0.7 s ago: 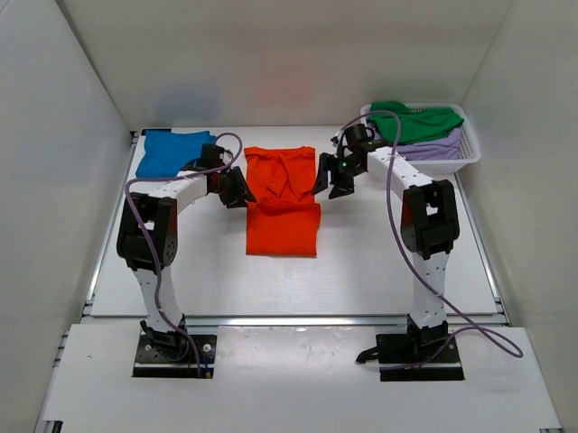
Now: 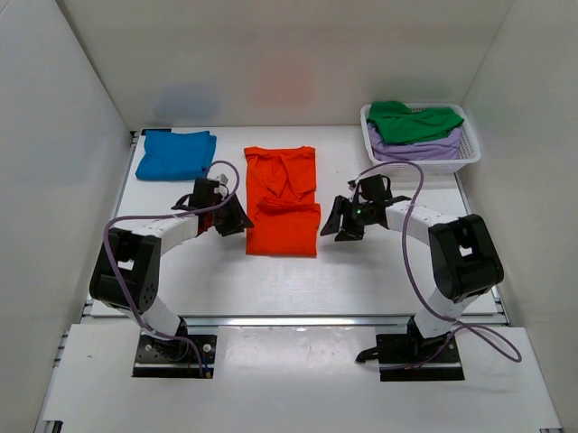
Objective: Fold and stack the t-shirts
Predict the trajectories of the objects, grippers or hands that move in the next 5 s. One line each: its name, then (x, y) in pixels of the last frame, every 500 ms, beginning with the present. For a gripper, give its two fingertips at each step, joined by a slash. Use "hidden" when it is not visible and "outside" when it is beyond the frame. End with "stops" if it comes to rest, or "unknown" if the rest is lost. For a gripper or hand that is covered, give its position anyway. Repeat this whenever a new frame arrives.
robot's left gripper: (243, 229)/(254, 224) (248, 191)/(259, 189) (253, 196)/(265, 194) (263, 196)/(263, 196) (255, 185)/(255, 185) (247, 186)/(254, 184) (238, 216)/(250, 212) (247, 244)/(260, 236) (249, 253)/(258, 246) (245, 261)/(260, 247) (255, 255)/(255, 255)
robot's right gripper: (323, 234)/(333, 238) (316, 212)/(325, 215) (318, 210)/(318, 210) (316, 207)/(316, 207) (311, 202)/(311, 202) (309, 178)/(314, 179) (318, 226)/(330, 230) (305, 238)/(314, 243) (306, 245)/(306, 245) (306, 249)/(306, 249) (308, 252)/(308, 252)

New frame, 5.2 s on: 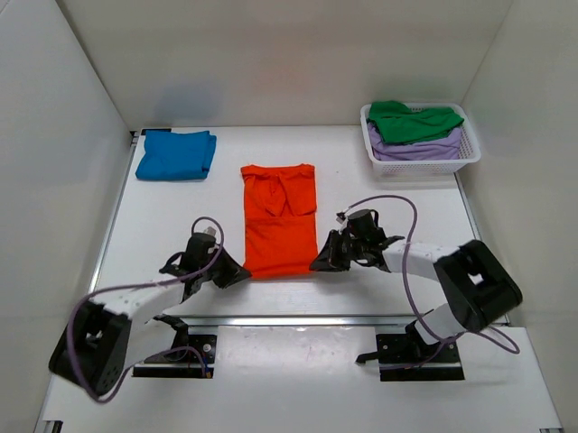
orange t-shirt: (280, 221) (284, 223) (284, 213) (283, 203) (282, 202) (280, 202) (270, 200) (233, 150) (203, 141) (190, 146) (182, 149)
robot's left gripper: (249, 274)/(249, 274) (250, 284)/(250, 284) (251, 203)/(251, 203) (237, 181)/(252, 164) (237, 202)/(260, 192) (239, 206)/(265, 205) (247, 199)/(248, 199) (219, 132)/(221, 132) (189, 125)/(191, 125) (170, 119)/(172, 119) (139, 133)/(167, 127)
robot's right gripper: (312, 268)/(312, 268) (318, 285)/(318, 285) (314, 204)/(314, 204) (312, 168)/(321, 175) (318, 187)/(327, 191) (320, 188)/(328, 192) (324, 189)/(331, 192) (331, 180)/(338, 183) (328, 184)/(334, 187) (318, 196)/(324, 199) (315, 197)/(323, 200)

